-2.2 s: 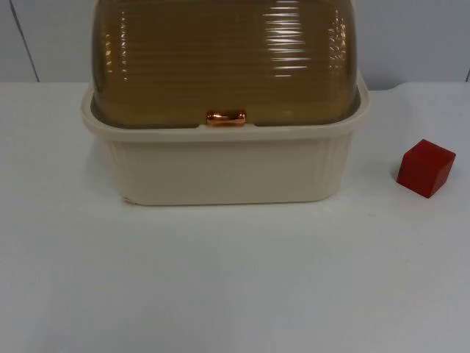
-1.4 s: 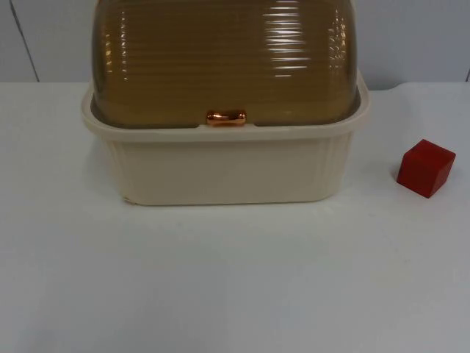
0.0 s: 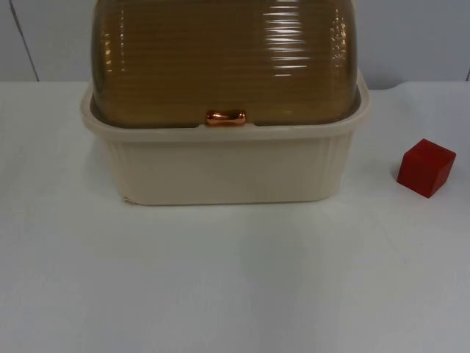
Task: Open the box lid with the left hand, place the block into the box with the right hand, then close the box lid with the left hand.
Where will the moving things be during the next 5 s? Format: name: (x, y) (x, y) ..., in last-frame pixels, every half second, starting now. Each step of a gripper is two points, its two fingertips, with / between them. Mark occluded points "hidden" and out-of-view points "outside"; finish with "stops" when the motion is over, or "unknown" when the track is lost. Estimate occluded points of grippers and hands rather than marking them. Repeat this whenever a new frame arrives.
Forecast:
amber translucent box lid: (225, 59) (225, 59) (225, 59) (225, 59) (225, 59) (225, 52) (224, 36) (224, 19) (224, 11) (224, 15) (224, 15)
left black gripper: outside outside (217, 65)/(226, 174) (220, 99)/(226, 143) (225, 114)/(226, 127) (225, 99)/(226, 110) (217, 61)/(219, 70) (209, 23)/(211, 30) (205, 0)/(209, 5) (206, 0)/(213, 3) outside

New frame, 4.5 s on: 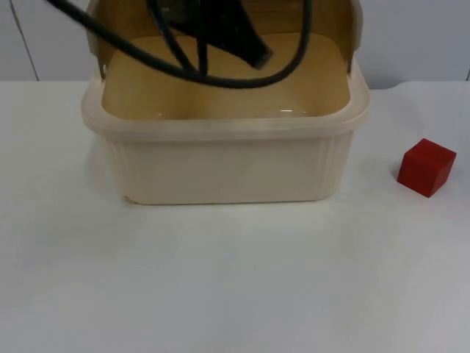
red cube block: (426, 168) (426, 168) (426, 168) (426, 168) (426, 168) (426, 168) (426, 168) (426, 168) (426, 168) (436, 130) (448, 83)
right black gripper: outside outside outside outside outside outside outside outside (417, 187)/(435, 153) (430, 146)/(444, 114) (446, 95)/(455, 65)

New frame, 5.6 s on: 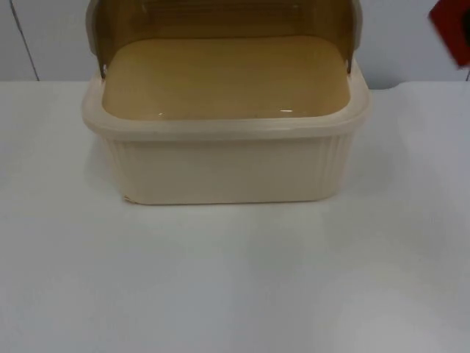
red cube block: (463, 26) (366, 45) (297, 63) hidden (243, 130) stops
right black gripper: (466, 34)/(469, 6) (356, 59)/(372, 27) (281, 81)/(300, 48) (247, 92)/(260, 63) (246, 82)/(255, 51) (275, 82)/(295, 38) outside outside outside outside outside

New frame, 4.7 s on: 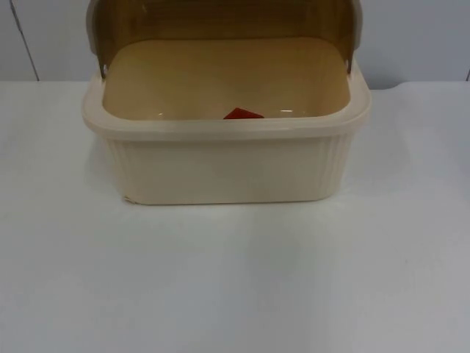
amber translucent box lid: (224, 15) (224, 15) (224, 15) (224, 15) (224, 15) (224, 13) (224, 25) (225, 58) stops
left black gripper: outside outside outside outside outside outside (234, 18)/(241, 26) (226, 84)/(232, 96) outside outside outside

